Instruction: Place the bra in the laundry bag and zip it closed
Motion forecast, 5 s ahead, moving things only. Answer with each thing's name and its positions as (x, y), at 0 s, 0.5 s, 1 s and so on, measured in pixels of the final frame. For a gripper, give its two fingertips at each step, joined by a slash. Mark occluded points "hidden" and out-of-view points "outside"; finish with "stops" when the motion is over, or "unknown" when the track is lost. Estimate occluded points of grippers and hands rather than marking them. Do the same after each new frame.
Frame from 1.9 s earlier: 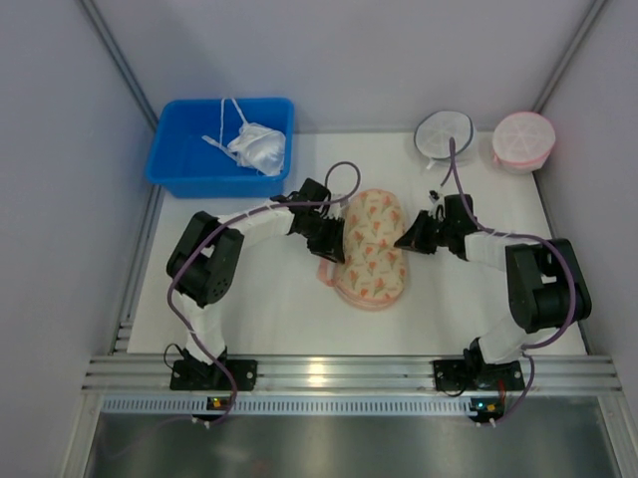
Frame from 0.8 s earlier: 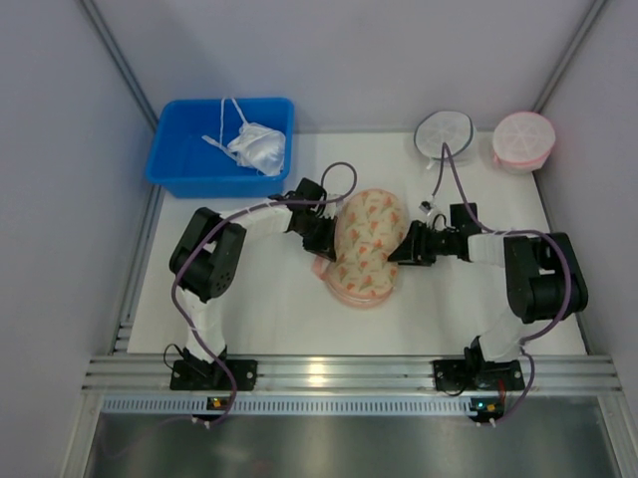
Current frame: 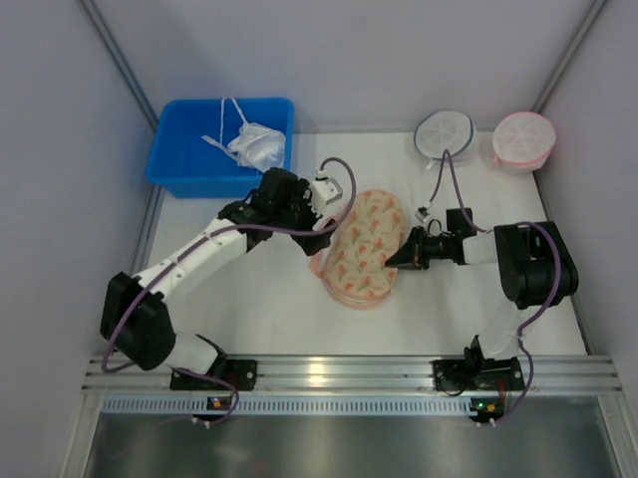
robot's left gripper: (312, 217)/(330, 244) (395, 277)/(381, 304) (392, 286)/(379, 305) (388, 284)/(377, 298) (392, 280)/(378, 298) (395, 280)/(380, 299) (390, 287)/(375, 306) (394, 291)/(378, 309) (384, 294)/(384, 295) (373, 311)/(373, 311) (370, 328)/(370, 328)
robot's right gripper: (385, 264)/(385, 264) (382, 263)/(382, 263) (381, 265)/(381, 265) (381, 265)/(381, 265) (380, 266)/(380, 266) (380, 266)/(380, 266) (379, 267)/(379, 267) (379, 266)/(379, 266) (377, 266)/(377, 266) (379, 264)/(379, 264) (375, 249)/(383, 254)

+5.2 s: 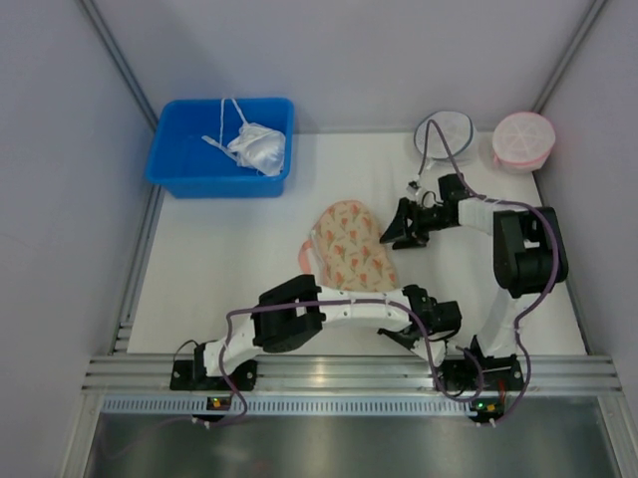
floral laundry bag: (353, 258) (351, 251) (349, 253) (341, 265) (338, 284) (334, 281) (337, 282) (342, 285) (347, 291) (346, 291) (358, 278)
robot's left gripper: (382, 322)/(382, 322) (391, 307)/(391, 307) (394, 306)/(394, 306) (376, 319)/(376, 319) (397, 313)/(397, 313) (402, 301)/(402, 301) (397, 306)/(397, 306) (391, 313)/(391, 313) (401, 289)/(401, 289) (401, 294)/(401, 294) (379, 329)/(379, 329)
robot's right gripper: (381, 241)/(392, 247) (391, 272)/(398, 279) (391, 275)/(391, 275) (388, 257)/(388, 257) (391, 243)/(402, 247) (391, 275)/(397, 280) (391, 264)/(391, 264) (386, 243)/(393, 248) (391, 263)/(401, 271) (383, 266)/(383, 266) (385, 241)/(387, 242)

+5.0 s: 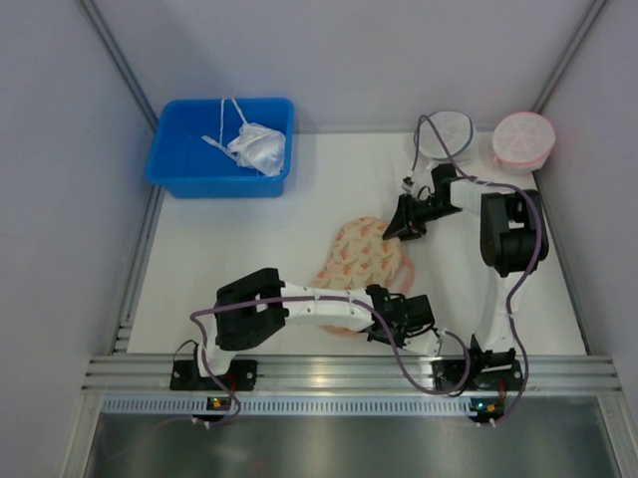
floral laundry bag: (359, 277) (357, 269) (356, 265) (354, 261) (352, 261) (350, 258) (339, 258) (325, 278) (323, 291) (323, 288) (328, 273)
robot's left gripper: (380, 330)/(380, 330) (395, 309)/(395, 309) (401, 299)/(401, 299) (383, 321)/(383, 321) (399, 308)/(399, 308) (401, 302)/(401, 302) (385, 313)/(385, 313) (392, 317)/(392, 317) (401, 302)/(401, 302) (393, 309)/(393, 309) (375, 316)/(375, 320)
robot's right gripper: (384, 238)/(388, 241) (394, 256)/(403, 262) (380, 276)/(383, 278) (375, 256)/(375, 256) (384, 255)/(394, 258) (389, 280)/(390, 280) (380, 264)/(380, 264) (363, 261)/(371, 265) (382, 268)/(389, 273) (379, 282)/(379, 282) (382, 282)/(382, 282)

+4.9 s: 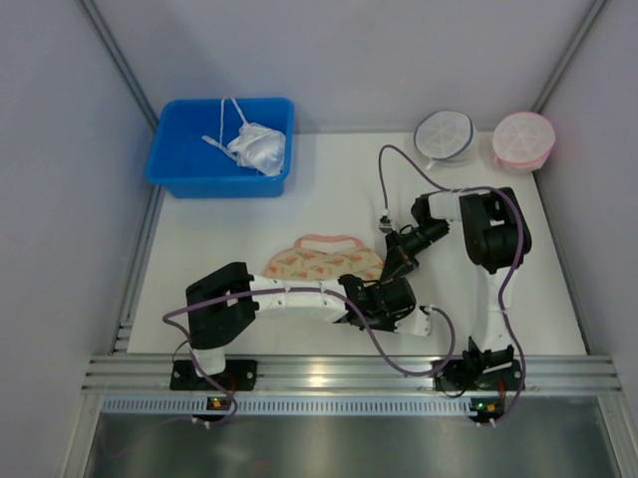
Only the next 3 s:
floral laundry bag: (322, 280) (370, 224) (420, 186) (469, 206) (482, 206) stops
robot's left gripper: (375, 318)/(375, 318) (368, 288)/(368, 318) (354, 258)/(360, 293) (341, 245)/(351, 278) (324, 230)/(341, 258) (281, 205)/(306, 215) (264, 231)/(290, 244)
robot's right gripper: (382, 282)/(382, 282) (399, 254)/(399, 254) (459, 192)/(459, 192) (525, 212)/(525, 212) (527, 207)/(552, 204) (485, 187)/(518, 178) (404, 265)/(427, 251)

